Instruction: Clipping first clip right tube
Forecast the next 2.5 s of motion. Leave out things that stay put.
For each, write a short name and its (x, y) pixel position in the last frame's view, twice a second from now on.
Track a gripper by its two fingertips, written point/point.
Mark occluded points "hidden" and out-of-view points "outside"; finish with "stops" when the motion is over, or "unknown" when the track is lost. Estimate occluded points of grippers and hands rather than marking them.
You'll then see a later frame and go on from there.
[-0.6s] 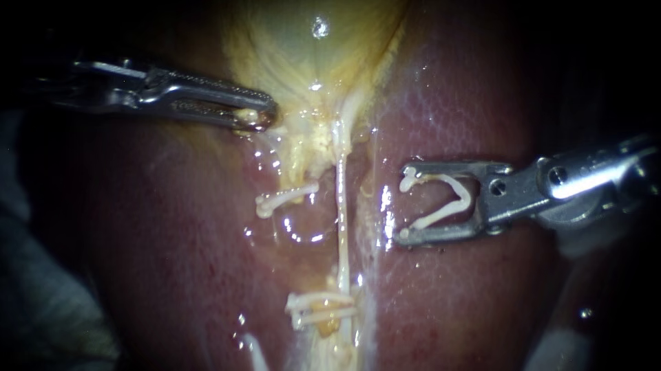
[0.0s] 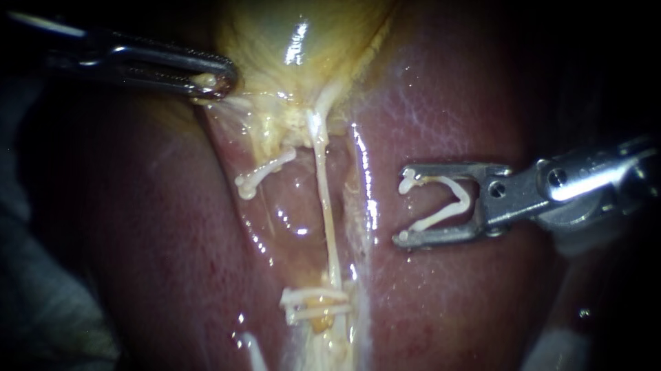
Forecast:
white surgical clip: (434, 203) (401, 227) (366, 238) (331, 249) (325, 262) (326, 276)
right gripper: (403, 171)/(393, 241) (370, 197)/(362, 262) (336, 210)/(329, 271) (302, 224)/(295, 280) (294, 244)/(289, 288) (293, 266)/(290, 297)

